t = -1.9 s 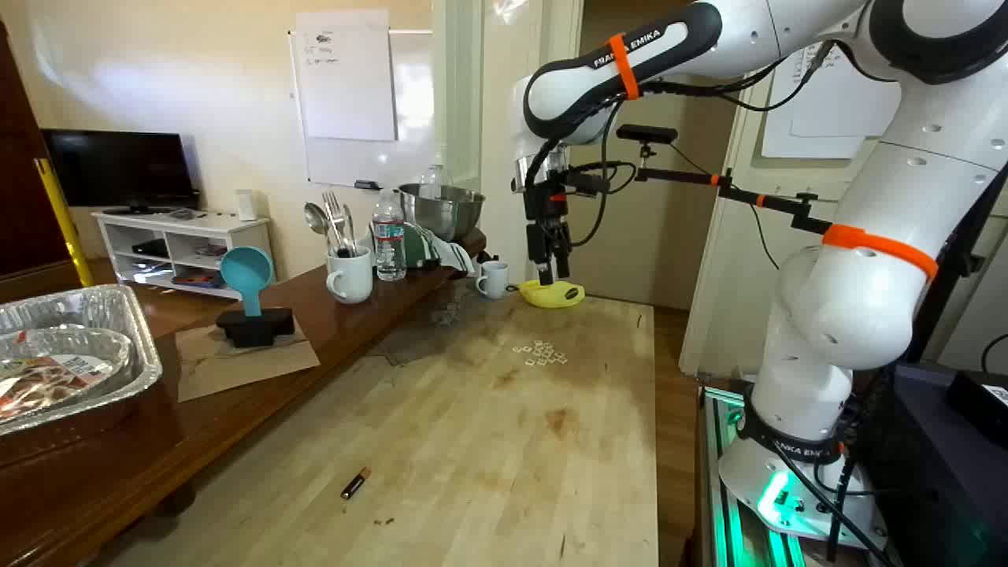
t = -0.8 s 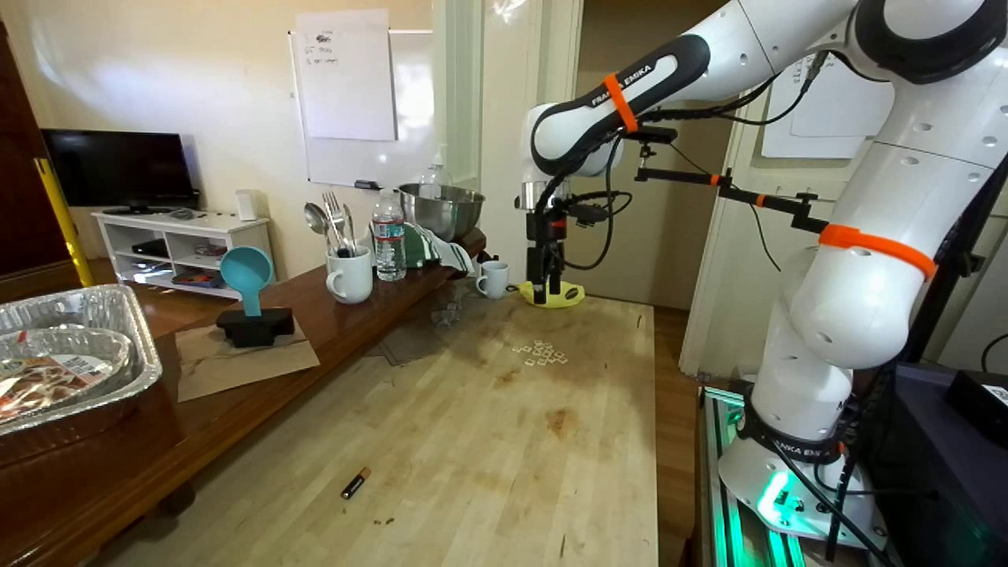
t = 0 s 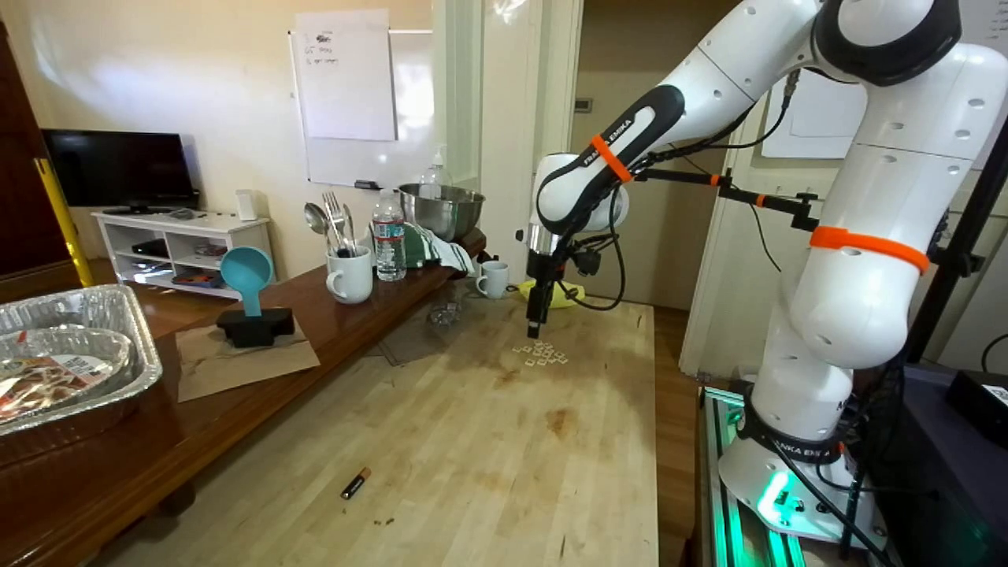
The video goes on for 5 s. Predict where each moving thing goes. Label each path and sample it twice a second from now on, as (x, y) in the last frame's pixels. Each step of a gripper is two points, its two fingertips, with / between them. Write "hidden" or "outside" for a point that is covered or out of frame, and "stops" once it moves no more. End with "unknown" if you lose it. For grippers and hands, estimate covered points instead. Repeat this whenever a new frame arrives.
small white letter tile: (529, 362) (529, 362) (529, 362) (529, 362) (529, 362) (529, 362) (529, 364) (528, 366) (526, 372) (521, 382) (517, 392)
gripper: (541, 323)/(534, 337) (541, 324)/(534, 339) (537, 333)/(533, 348) (530, 352)/(531, 358) (527, 358)/(527, 358) (528, 360)/(528, 360) (529, 361)/(529, 361) (528, 364)/(528, 364) (526, 370)/(526, 370) (520, 379)/(520, 379) (516, 390)/(515, 390)

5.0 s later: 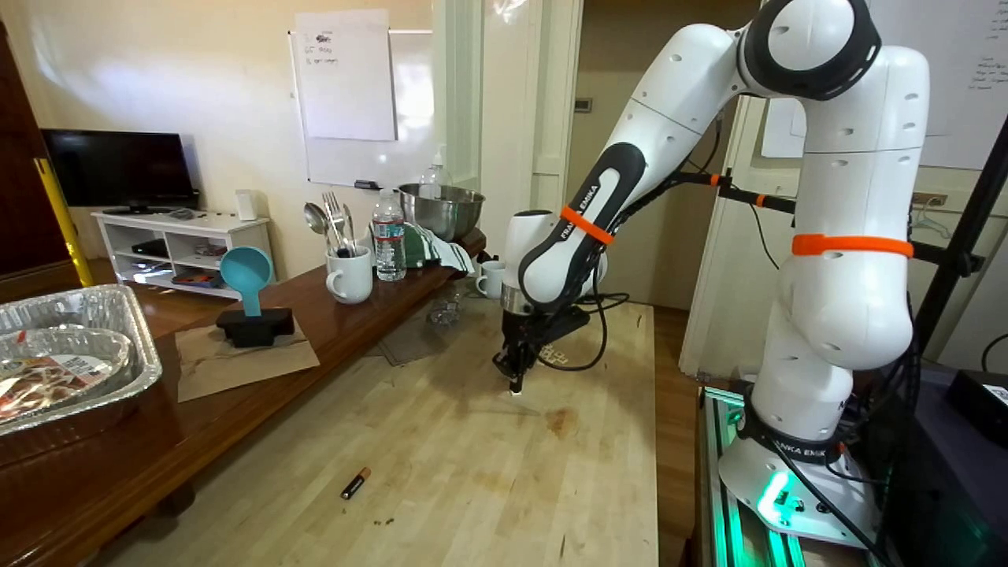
gripper: (516, 390)/(515, 390) (514, 394)/(514, 394) (512, 399)/(512, 399) (511, 404)/(511, 404) (511, 404)/(511, 404) (506, 393)/(506, 393) (523, 373)/(523, 373) (525, 354)/(525, 354) (531, 344)/(531, 344) (539, 342)/(539, 342) (539, 347)/(539, 348)

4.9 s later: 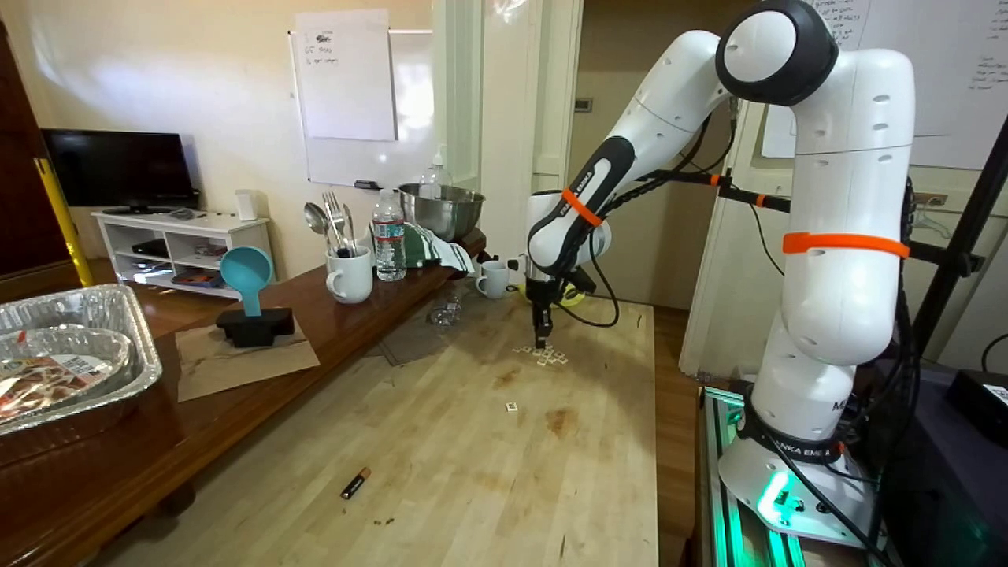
small white letter tile: (537, 353) (537, 353) (536, 354) (527, 360) (520, 368) (518, 378) stops
gripper: (540, 347)/(540, 347) (537, 351)/(537, 352) (536, 353)/(536, 353) (527, 359)/(527, 359) (516, 366)/(516, 366) (517, 379)/(517, 379) stops

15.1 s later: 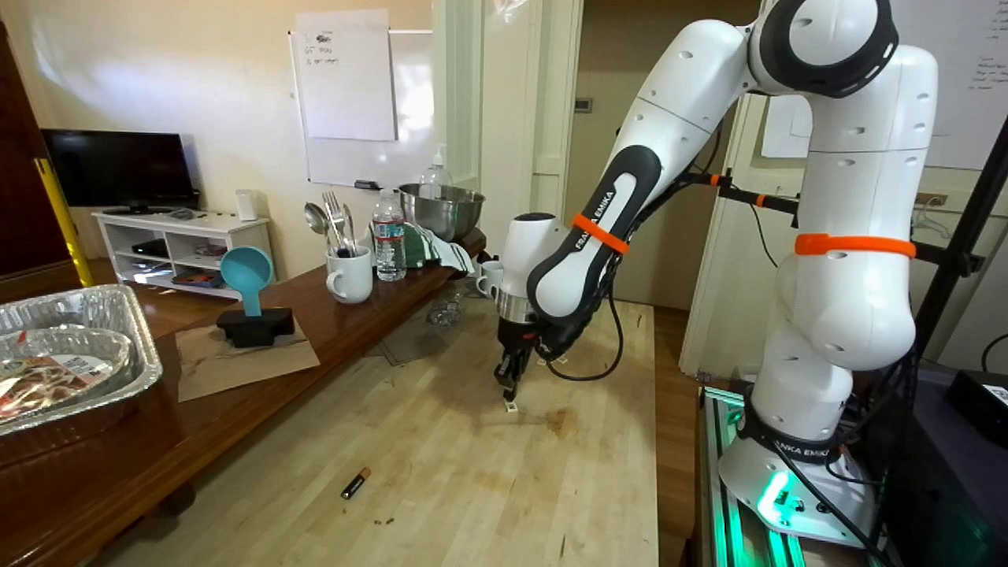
gripper: (509, 397)/(509, 397) (505, 389)/(504, 389) (508, 366)/(507, 366) (523, 345)/(522, 345) (530, 335)/(530, 335) (533, 332)/(533, 333) (534, 333)/(534, 333) (533, 337)/(533, 337) (526, 340)/(526, 340) stops

